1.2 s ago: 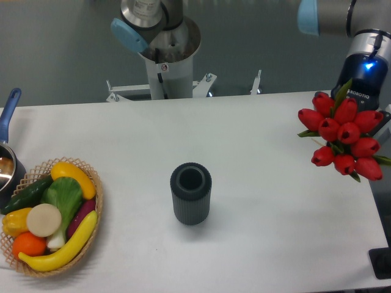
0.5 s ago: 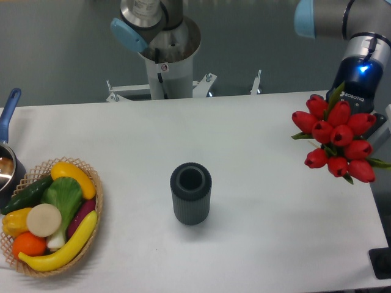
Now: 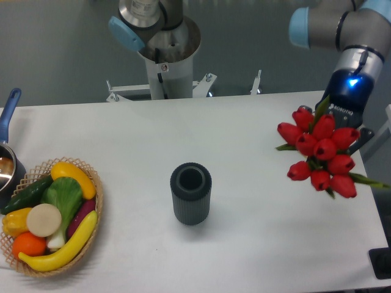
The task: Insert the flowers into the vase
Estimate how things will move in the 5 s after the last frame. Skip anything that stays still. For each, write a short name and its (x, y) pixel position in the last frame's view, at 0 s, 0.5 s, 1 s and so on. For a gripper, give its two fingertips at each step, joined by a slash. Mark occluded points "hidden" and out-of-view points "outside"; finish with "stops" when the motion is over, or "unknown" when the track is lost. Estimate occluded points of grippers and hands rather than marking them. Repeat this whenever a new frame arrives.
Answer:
red tulip bouquet: (321, 152) (299, 169) (273, 138) (245, 111) (218, 102) (204, 114) (202, 132) (200, 150) (196, 165) (196, 171) (200, 173)
gripper: (323, 170)/(306, 163) (303, 191)/(286, 182) (284, 176)/(267, 165) (239, 135)/(224, 123) (213, 128)/(200, 115) (196, 136)/(184, 123) (195, 154)/(183, 142) (199, 170)/(188, 158) (194, 180)/(183, 168) (195, 186)/(183, 174) (203, 192)/(183, 171)

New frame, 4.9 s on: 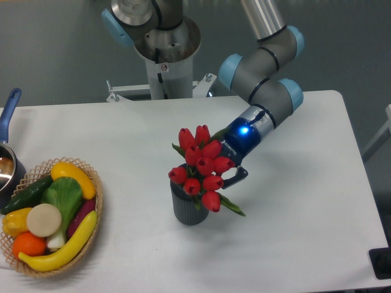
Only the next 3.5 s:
red tulip bouquet: (200, 173) (196, 174) (192, 173) (184, 171) (179, 170) stops
gripper: (201, 191)/(183, 172) (211, 195)/(183, 166) (216, 196)/(187, 169) (220, 190)/(191, 165) (240, 176)/(208, 155) (302, 150)/(263, 137) (374, 113)/(329, 110) (378, 91)/(337, 85)

